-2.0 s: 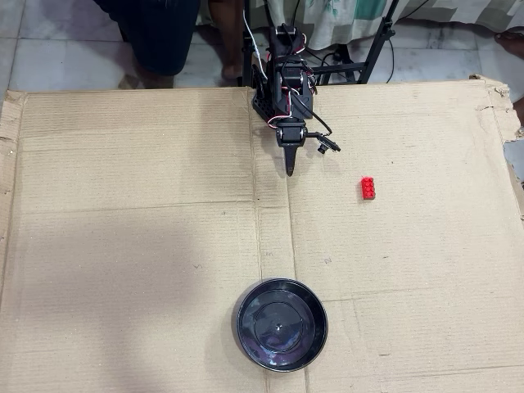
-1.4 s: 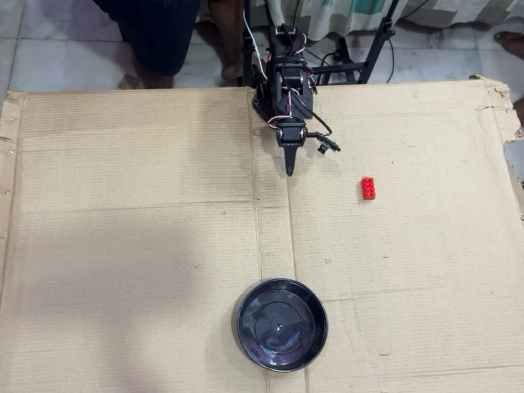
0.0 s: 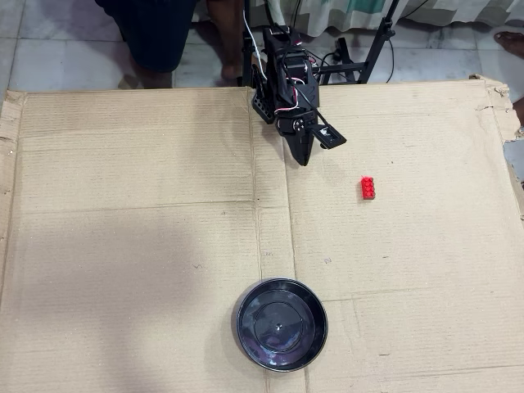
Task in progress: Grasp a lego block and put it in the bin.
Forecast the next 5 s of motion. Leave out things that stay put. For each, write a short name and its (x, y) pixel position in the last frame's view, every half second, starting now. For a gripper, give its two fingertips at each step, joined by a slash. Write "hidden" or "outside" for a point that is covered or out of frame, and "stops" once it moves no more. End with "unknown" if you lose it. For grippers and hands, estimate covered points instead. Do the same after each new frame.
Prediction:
gripper: (305, 166)/(305, 166) (329, 160)/(328, 161) (362, 168)/(361, 169) (371, 158)/(370, 158) (373, 165)/(372, 165) (376, 168)/(354, 167) (380, 173)/(359, 173) (381, 179)/(361, 180) (376, 181)/(356, 181) (378, 188)/(359, 188) (378, 188)/(370, 188)

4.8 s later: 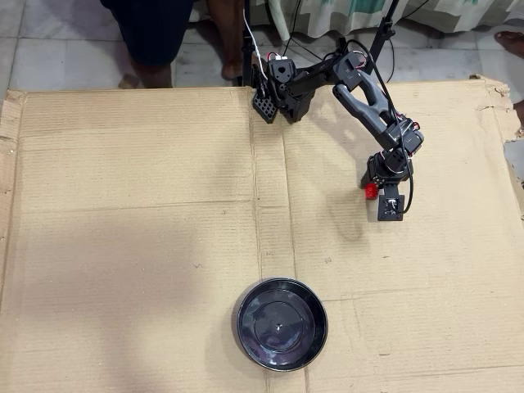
red lego block: (371, 188) (376, 199) (379, 205) hidden (322, 296) (284, 308) (278, 308) (281, 308) (289, 308) (297, 309) (299, 309)
gripper: (378, 188)/(367, 188) (379, 195)/(370, 195) (386, 224)/(377, 223) (373, 275)/(363, 274) (330, 308)/(321, 307) (295, 317)/(287, 315) (290, 317)/(281, 315) (289, 317)/(274, 314) (290, 317)/(268, 315) (306, 306)/(284, 308) (306, 262)/(289, 267)

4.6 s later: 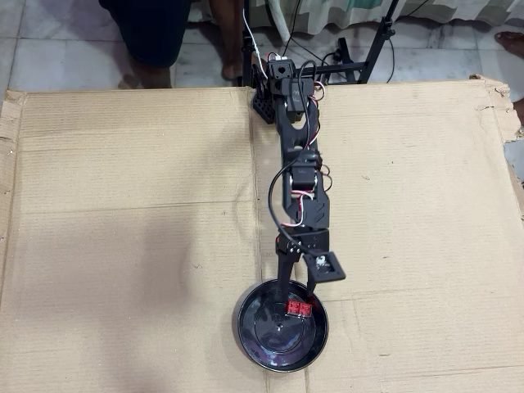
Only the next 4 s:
gripper: (309, 297)/(288, 300) (306, 253)/(289, 259) (302, 213)/(290, 219) (307, 184)/(302, 189) (301, 181)/(301, 187) (298, 183)/(299, 188) (295, 181)/(296, 181) (294, 177)/(294, 177) (294, 177)/(294, 177)

